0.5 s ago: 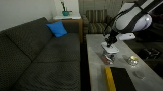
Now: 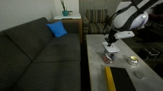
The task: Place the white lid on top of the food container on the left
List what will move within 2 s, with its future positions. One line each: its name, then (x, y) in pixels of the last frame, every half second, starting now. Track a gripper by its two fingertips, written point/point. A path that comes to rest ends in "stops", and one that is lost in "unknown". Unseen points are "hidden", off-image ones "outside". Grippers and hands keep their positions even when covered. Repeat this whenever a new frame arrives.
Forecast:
gripper: (109, 46)/(109, 46) (112, 44)/(112, 44) (113, 41)/(112, 41) (118, 38)/(112, 39) (121, 36)/(112, 38)

